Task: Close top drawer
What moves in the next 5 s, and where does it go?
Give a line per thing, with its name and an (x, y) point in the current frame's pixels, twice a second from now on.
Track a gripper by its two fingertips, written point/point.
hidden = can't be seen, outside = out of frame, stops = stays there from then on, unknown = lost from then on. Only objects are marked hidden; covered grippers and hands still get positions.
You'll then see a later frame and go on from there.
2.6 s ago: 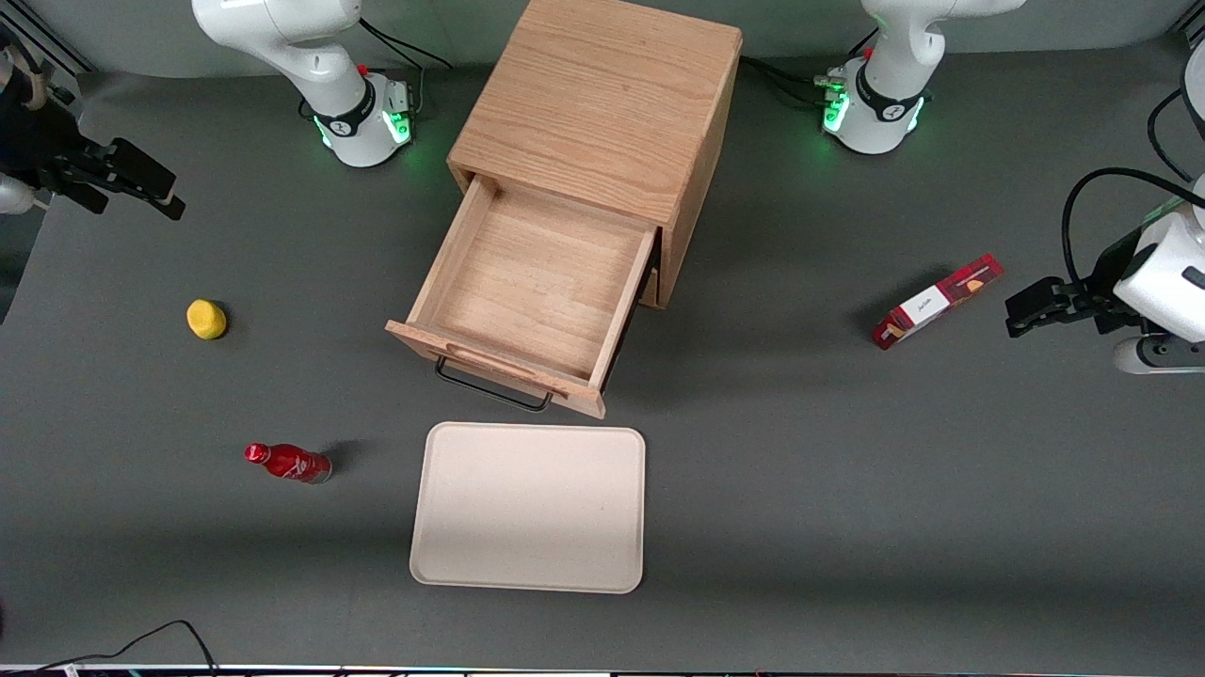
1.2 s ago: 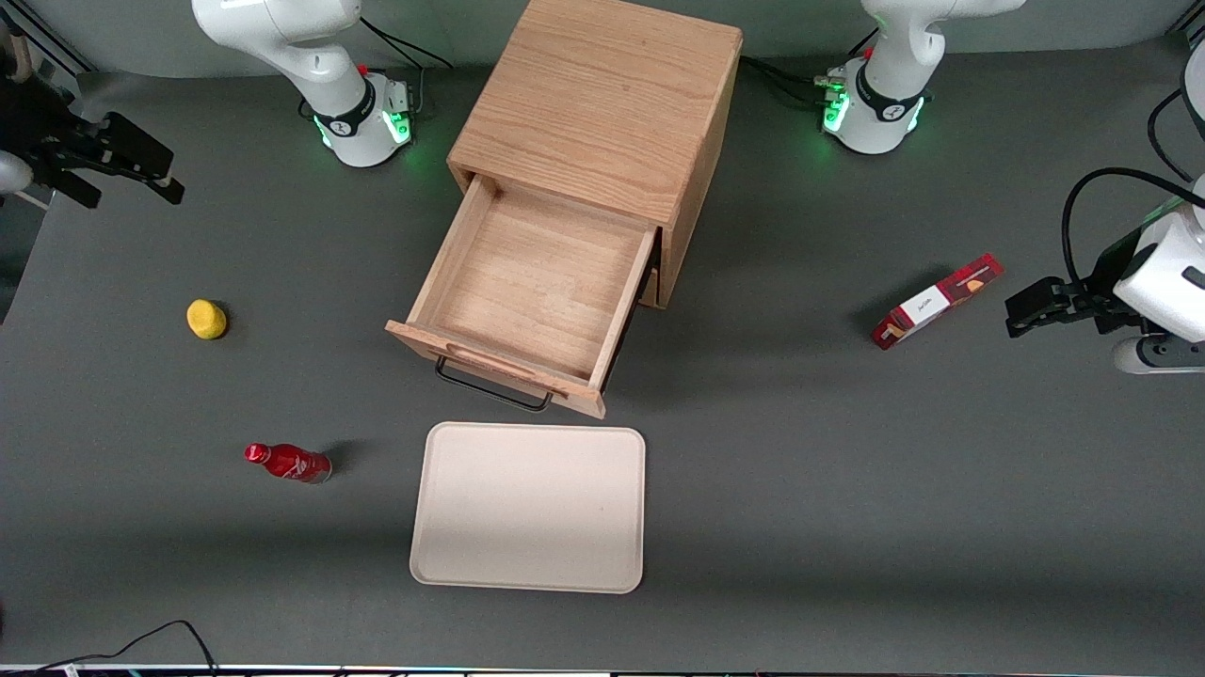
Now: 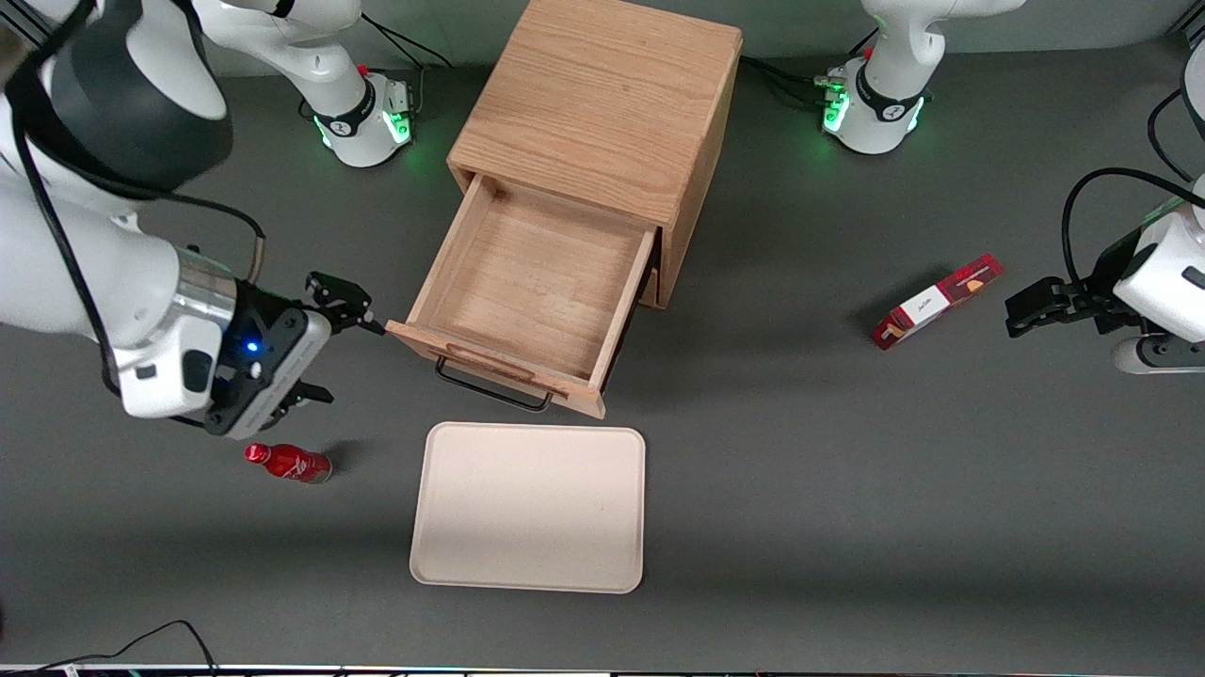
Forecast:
wooden top drawer: (533, 292) (533, 292) (533, 292) (533, 292) (533, 292) (533, 292) (533, 291) (534, 287) (543, 266) (554, 238) (562, 218)
gripper: (333, 394)/(380, 332) (352, 415)/(389, 355) (393, 443)/(428, 390) (417, 441)/(453, 389) (438, 433)/(472, 381) (446, 427)/(479, 376) (447, 425)/(479, 375) (444, 423)/(476, 373) (469, 404)/(498, 353) (482, 373)/(508, 320) (496, 350)/(519, 297)

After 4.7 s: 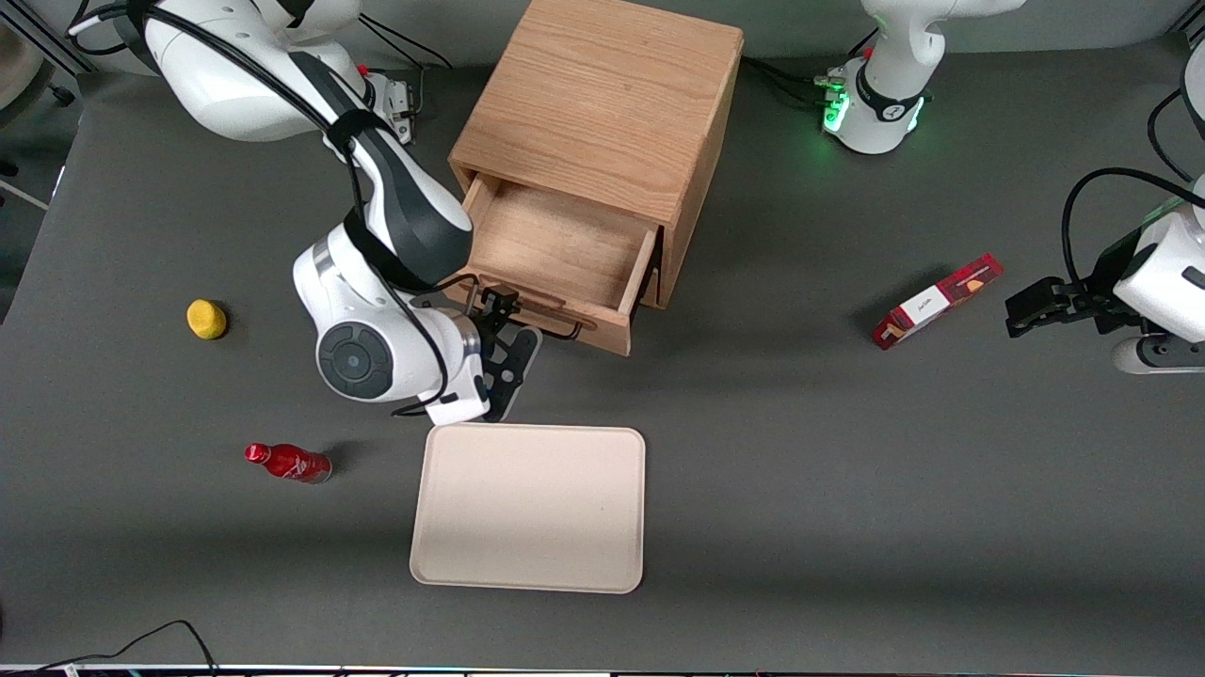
wooden top drawer: (557, 229) (563, 212) (570, 193) (580, 169) (588, 149) stops
gripper: (489, 363)/(514, 310) (499, 345)/(523, 292) (516, 325)/(538, 271) (531, 306)/(554, 253) (545, 285)/(567, 232) (546, 280)/(569, 228) (544, 277)/(568, 225) (531, 253)/(559, 195) (438, 199)/(498, 154) (125, 148)/(211, 141) (73, 181)/(146, 188)

